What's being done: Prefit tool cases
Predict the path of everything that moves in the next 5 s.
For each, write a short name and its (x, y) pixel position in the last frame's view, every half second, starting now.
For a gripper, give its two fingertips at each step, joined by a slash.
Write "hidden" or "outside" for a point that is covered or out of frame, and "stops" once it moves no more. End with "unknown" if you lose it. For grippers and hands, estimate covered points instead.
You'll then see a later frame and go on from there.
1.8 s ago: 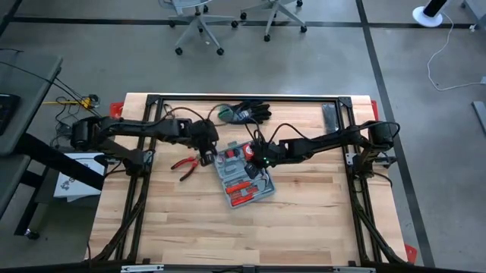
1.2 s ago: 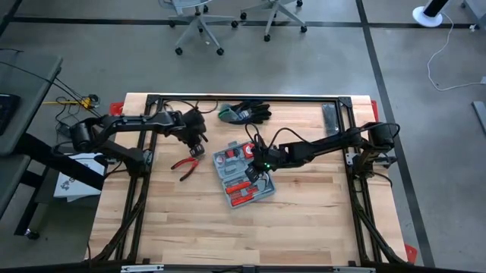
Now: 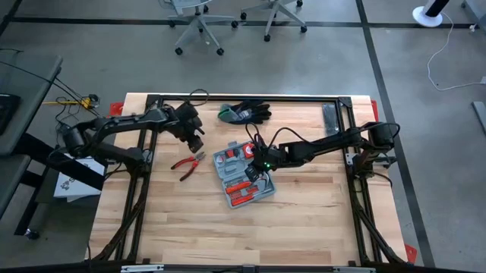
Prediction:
robot's left gripper: (198, 140)/(201, 144) (203, 143)/(206, 147) (211, 151)/(214, 155) (220, 155)/(222, 160) (224, 158)/(226, 163) (221, 164)/(222, 169) (220, 161)/(221, 166) stops
robot's right gripper: (249, 165)/(250, 164) (249, 163)/(250, 162) (252, 156)/(253, 154) (251, 148)/(255, 144) (236, 149)/(241, 147) (242, 152)/(246, 144) (247, 138)/(248, 129) (245, 145)/(247, 136) (246, 154)/(248, 145) (245, 158)/(249, 141) (246, 158)/(250, 141)

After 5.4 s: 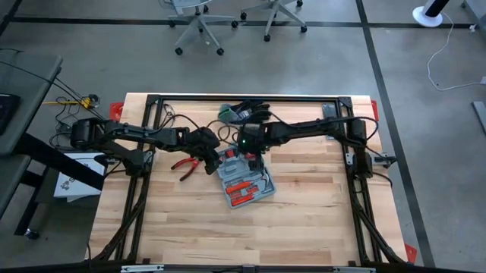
gray plastic tool case: (244, 174) (244, 171) (245, 169) (244, 170) (232, 165) (232, 167) stops
red tape measure: (250, 152) (251, 148) (252, 146) (250, 147) (246, 146) (252, 139) (258, 132) (271, 134) stops
red-handled hammer: (247, 184) (247, 178) (247, 177) (246, 178) (230, 175) (230, 178) stops
robot's right gripper: (250, 164)/(250, 146) (250, 158)/(252, 141) (250, 153)/(252, 137) (248, 160)/(251, 144) (249, 157)/(252, 148) (246, 152)/(250, 143) (257, 136)/(263, 127) (270, 135)/(277, 129) (273, 143)/(283, 136) (271, 143)/(281, 136) (253, 166)/(262, 157)

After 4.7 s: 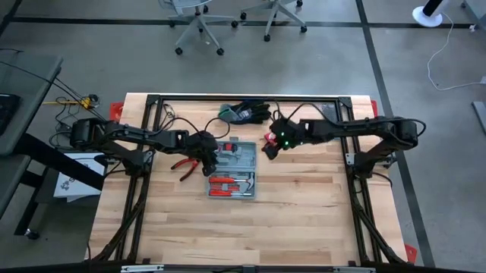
gray plastic tool case: (232, 169) (232, 169) (232, 169) (241, 170) (247, 169) stops
red-handled hammer: (231, 180) (231, 180) (231, 180) (240, 181) (246, 181) stops
robot's left gripper: (217, 156)/(219, 161) (212, 170)/(212, 175) (220, 175)/(219, 180) (222, 180)/(222, 185) (231, 181)/(231, 181) (236, 177)/(236, 177) (234, 177)/(234, 177) (236, 178)/(236, 178) (231, 180)/(230, 184) (232, 173)/(230, 182) (232, 168)/(231, 175)
robot's right gripper: (262, 150)/(272, 142) (252, 179)/(262, 170) (248, 184)/(257, 176) (248, 183)/(257, 175) (249, 183)/(258, 175) (252, 181)/(261, 172) (265, 179)/(265, 178) (265, 184)/(265, 184) stops

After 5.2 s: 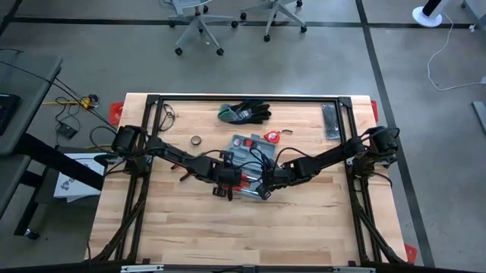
gray plastic tool case: (248, 166) (246, 164) (248, 161) (247, 161) (245, 161) (245, 162) (250, 160) (259, 159) (256, 162) (250, 164) (249, 162)
red-handled hammer: (245, 178) (243, 176) (247, 172) (245, 172) (243, 173) (242, 173) (245, 171) (252, 168) (251, 172) (248, 175) (247, 174)
robot's left gripper: (231, 171)/(231, 174) (230, 170)/(229, 173) (233, 170)/(233, 170) (234, 172)/(234, 172) (235, 174)/(234, 179) (233, 162)/(232, 171) (233, 162)/(232, 171) (238, 154)/(238, 162) (236, 158)/(235, 166) (235, 171)/(235, 179) (235, 171)/(235, 179)

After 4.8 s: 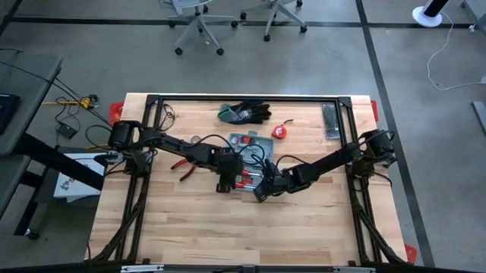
gray plastic tool case: (249, 162) (249, 162) (249, 162) (249, 162) (249, 162) (254, 161) (261, 161) (268, 160) stops
red-handled hammer: (247, 174) (247, 174) (247, 174) (247, 174) (246, 173) (247, 169) (249, 164) (251, 159) (252, 160) (254, 161) (245, 162)
robot's left gripper: (235, 171)/(234, 179) (235, 171)/(235, 179) (235, 171)/(235, 179) (235, 171)/(235, 179) (236, 162)/(234, 171) (236, 156)/(235, 166) (241, 152)/(241, 162) (247, 155)/(246, 162) (249, 161)/(247, 166) (251, 165)/(250, 168) (241, 153)/(241, 155)
robot's right gripper: (262, 186)/(262, 186) (262, 186)/(262, 186) (262, 178)/(262, 178) (262, 180)/(262, 180) (263, 181)/(263, 181) (262, 181)/(262, 181) (262, 183)/(262, 183) (262, 184)/(262, 184) (261, 185)/(261, 185) (270, 174)/(270, 174) (282, 161)/(282, 161)

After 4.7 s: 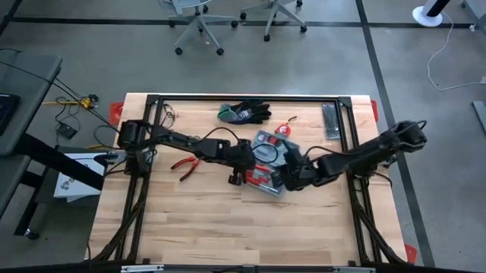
red-handled hammer: (254, 161) (238, 162) (222, 164) (212, 165) (214, 167) (212, 164) (210, 159) (208, 155) stops
robot's left gripper: (252, 162)/(251, 165) (222, 144)/(222, 147) (197, 152)/(198, 154) (199, 161)/(202, 167) (223, 169)/(223, 171) (220, 163)/(220, 163) (216, 155)/(216, 155) (241, 160)/(241, 160) (258, 164)/(256, 169) (261, 160)/(258, 168) (263, 158)/(261, 167)
robot's right gripper: (277, 167)/(277, 167) (282, 159)/(282, 159) (282, 157)/(282, 157) (282, 157)/(282, 157) (280, 159)/(280, 159) (273, 167)/(273, 167) (273, 167)/(273, 167) (272, 164)/(272, 164) (274, 158)/(274, 158) (282, 152)/(282, 152) (282, 152)/(282, 152)

